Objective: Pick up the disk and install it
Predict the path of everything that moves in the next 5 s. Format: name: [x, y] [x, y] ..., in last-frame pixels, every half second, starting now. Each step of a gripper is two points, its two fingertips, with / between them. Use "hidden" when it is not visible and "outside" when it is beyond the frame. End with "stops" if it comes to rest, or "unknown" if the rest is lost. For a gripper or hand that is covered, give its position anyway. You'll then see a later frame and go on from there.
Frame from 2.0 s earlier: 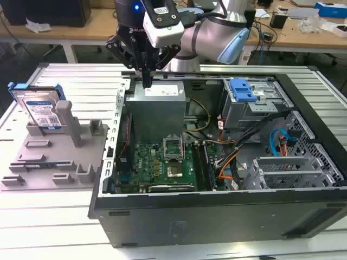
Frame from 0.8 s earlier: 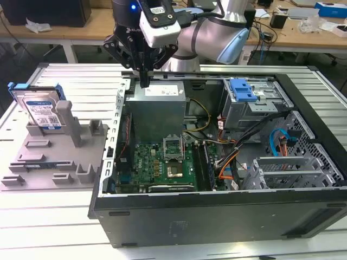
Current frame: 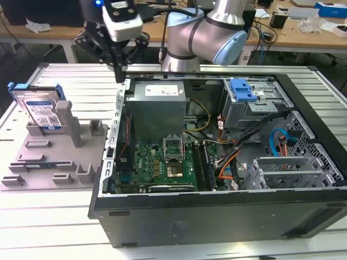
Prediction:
gripper: [123, 82]/[123, 82] [104, 80]/[104, 80] [86, 78]/[86, 78] [73, 77]/[72, 77] [61, 75]/[61, 75] [48, 70]/[48, 70] [45, 69]/[45, 69] stops

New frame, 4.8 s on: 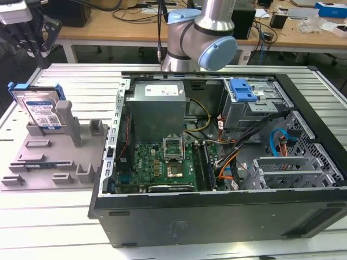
gripper: [45, 69]/[45, 69] [45, 69]/[44, 69] [44, 69]/[43, 69] [42, 70]/[42, 70] [43, 70]/[39, 70] [49, 68]/[29, 71] [49, 68]/[29, 71] [48, 67]/[28, 72] [47, 67]/[28, 72] [49, 68]/[30, 73] [52, 68]/[34, 75]

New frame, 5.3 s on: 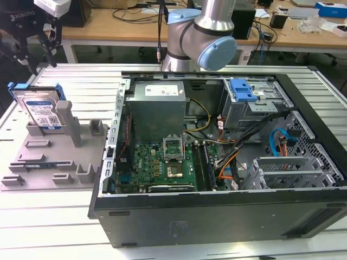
gripper: [52, 68]/[35, 75] [51, 69]/[36, 77] [50, 70]/[37, 79] [50, 72]/[39, 81] [50, 72]/[39, 82] [49, 72]/[40, 82] [48, 72]/[39, 82] [43, 72]/[35, 82] [39, 72]/[31, 82] [35, 73]/[27, 83] [33, 73]/[25, 83]

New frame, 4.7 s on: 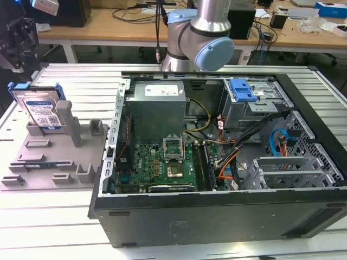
gripper: [34, 73]/[26, 83] [31, 74]/[24, 84] [29, 75]/[22, 85] [25, 77]/[19, 87] [23, 78]/[17, 87] [23, 78]/[17, 88] [23, 79]/[17, 88] [23, 79]/[17, 88] [24, 80]/[17, 89] [25, 80]/[18, 90] [26, 82]/[19, 92]

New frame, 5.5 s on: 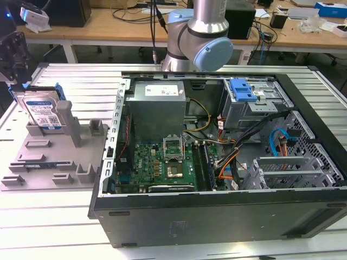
gripper: [27, 84]/[20, 94] [27, 86]/[21, 96] [28, 88]/[22, 98] [29, 89]/[23, 99] [29, 90]/[23, 99] [29, 90]/[23, 100] [30, 91]/[24, 101] [30, 92]/[24, 102] [31, 93]/[25, 103] stops

